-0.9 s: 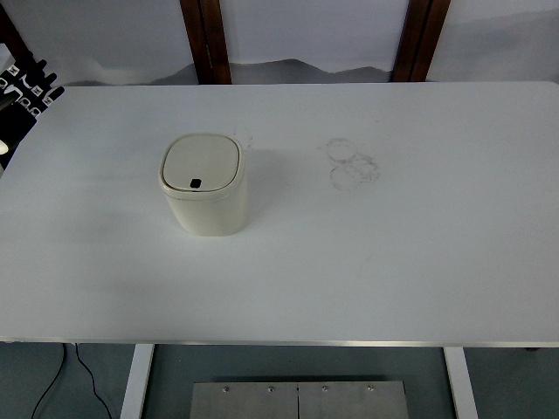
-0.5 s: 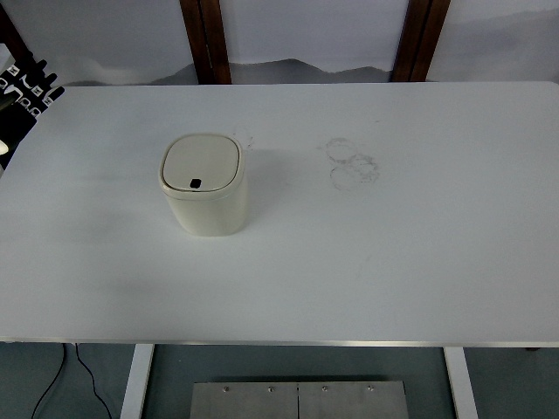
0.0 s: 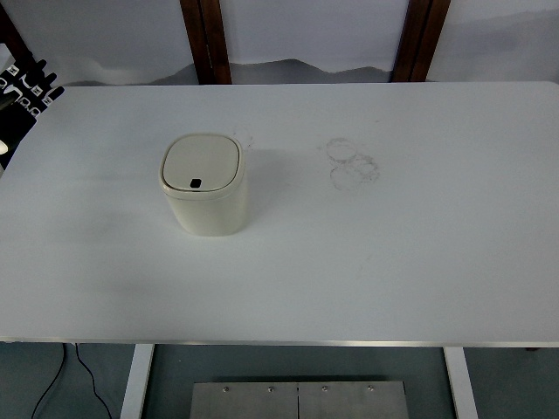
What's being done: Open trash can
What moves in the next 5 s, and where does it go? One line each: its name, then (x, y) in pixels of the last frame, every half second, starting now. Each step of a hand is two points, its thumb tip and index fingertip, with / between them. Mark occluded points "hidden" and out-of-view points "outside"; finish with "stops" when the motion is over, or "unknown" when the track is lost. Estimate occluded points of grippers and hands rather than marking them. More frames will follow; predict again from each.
black and white robot hand: (17, 95)/(31, 54) outside outside outside (207, 43)/(215, 11) (214, 132)/(241, 74) (186, 176)/(230, 120) (182, 197)/(224, 144) (177, 219)/(219, 168) stops

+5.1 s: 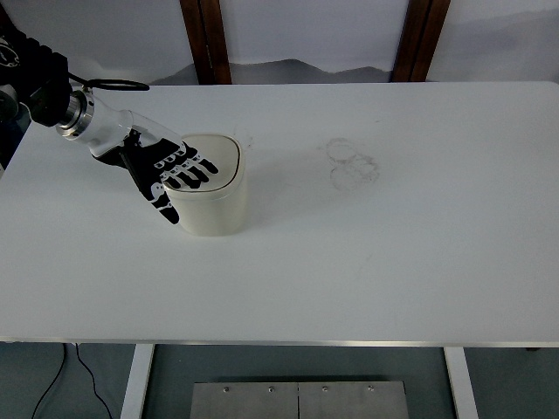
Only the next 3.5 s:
small cream trash can with hinged lid: (204, 184) (204, 184) (204, 185) (204, 176) (204, 169) stops
black and white robot hand: (176, 222)/(217, 172) (174, 222)/(215, 172) (178, 186)/(220, 132) outside outside outside outside outside

